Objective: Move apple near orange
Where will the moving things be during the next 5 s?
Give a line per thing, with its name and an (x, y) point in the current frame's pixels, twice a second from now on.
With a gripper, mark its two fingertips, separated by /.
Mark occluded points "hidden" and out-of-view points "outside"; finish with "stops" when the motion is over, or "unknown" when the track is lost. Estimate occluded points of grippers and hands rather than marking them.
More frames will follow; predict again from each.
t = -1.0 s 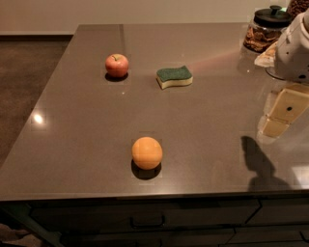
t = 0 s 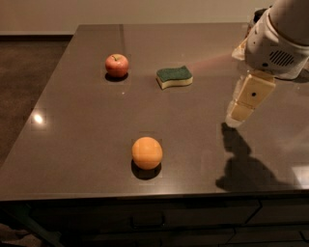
red apple: (117, 66) (117, 66) (117, 66) (117, 66) (117, 66) (117, 66) (117, 66) (111, 67) (109, 67) (123, 74) (141, 88)
robot gripper: (232, 124)/(234, 55) (191, 106)/(201, 48) (159, 95)/(173, 45) (130, 86)/(147, 42) (108, 82)/(125, 42) (103, 83)/(120, 46) (102, 85)/(117, 51) (104, 80)/(113, 59) (105, 78)/(111, 61) (119, 87)/(125, 67) (138, 102)/(142, 80)

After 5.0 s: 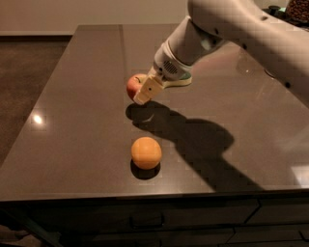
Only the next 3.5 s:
red apple: (141, 88) (150, 101) (152, 108) (150, 112) (145, 116) (140, 119) (136, 121) (133, 123)
robot gripper: (138, 102)/(142, 80) (148, 117)/(152, 93) (149, 124)/(154, 99) (145, 127)/(151, 103) (137, 130)/(146, 106) (131, 132)/(141, 108) (126, 133)/(137, 109) (123, 135)/(134, 110)

